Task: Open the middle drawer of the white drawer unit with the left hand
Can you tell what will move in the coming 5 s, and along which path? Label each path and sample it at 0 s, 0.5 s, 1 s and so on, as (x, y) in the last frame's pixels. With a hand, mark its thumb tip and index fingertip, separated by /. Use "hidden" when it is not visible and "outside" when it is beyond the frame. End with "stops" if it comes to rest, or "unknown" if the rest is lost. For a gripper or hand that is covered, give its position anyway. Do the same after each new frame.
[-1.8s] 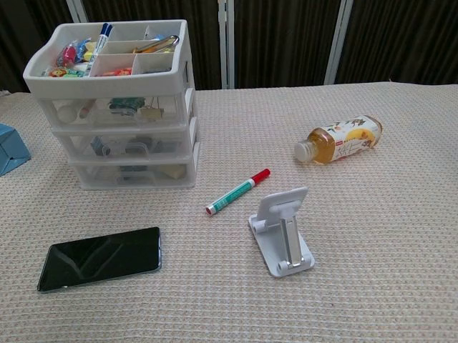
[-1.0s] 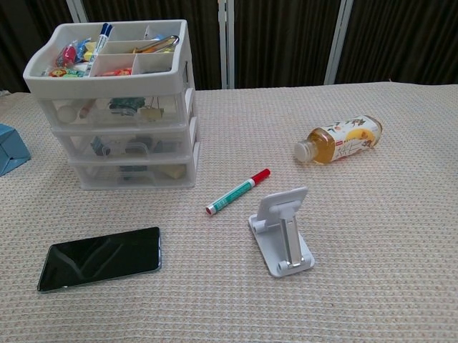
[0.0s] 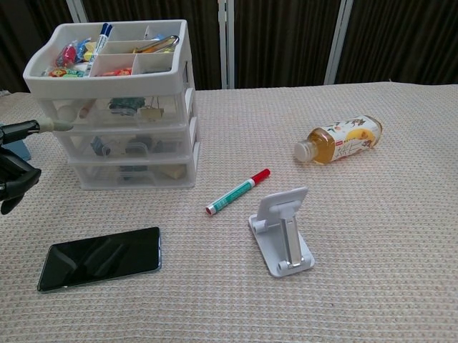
clear plastic drawer: (119, 102) (119, 102) (119, 102) (120, 102) (122, 103) (119, 110) (114, 121) (111, 126) stops
green toy tank: (127, 105) (127, 105) (127, 105) (128, 104) (132, 106) (131, 114) (126, 124) (123, 129) stops
left robot hand: (40, 171)/(73, 126) (72, 159)/(97, 119) (95, 159)/(119, 121) (114, 158)/(137, 121) (125, 159)/(147, 123) (122, 170)/(150, 133) (98, 186)/(134, 152) (59, 191)/(104, 156) (23, 160)/(65, 116) (4, 132)/(41, 92) (13, 144)/(50, 129)

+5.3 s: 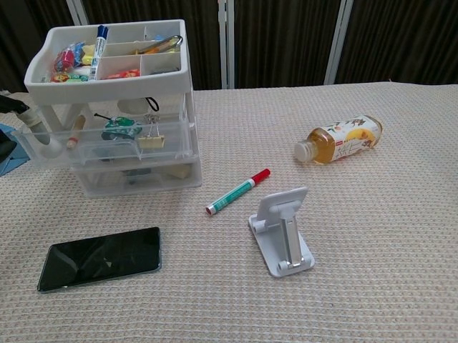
clear plastic drawer: (110, 128) (105, 140) (101, 140) (103, 143) (104, 146) stops
green toy tank: (122, 131) (116, 143) (112, 145) (114, 147) (117, 149) stops
left robot hand: (16, 144)/(47, 143) (12, 147)/(32, 156) (14, 159)/(44, 151) (12, 172)/(45, 158) (6, 156)/(48, 129) (5, 140)/(47, 76) (28, 120)/(66, 66) (56, 130)/(87, 91) (84, 150)/(112, 115) (97, 156)/(122, 126) (105, 153)/(127, 137)

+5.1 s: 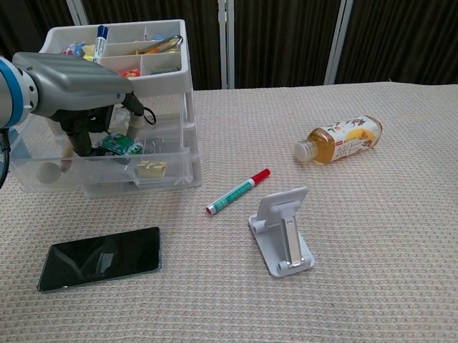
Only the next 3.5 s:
green toy tank: (120, 148) (119, 132) (74, 91) hidden hidden hidden (23, 199) (26, 197)
left robot hand: (107, 152)/(129, 140) (107, 138)/(129, 126) (59, 101)/(88, 82) outside outside outside (0, 197)/(2, 179) outside

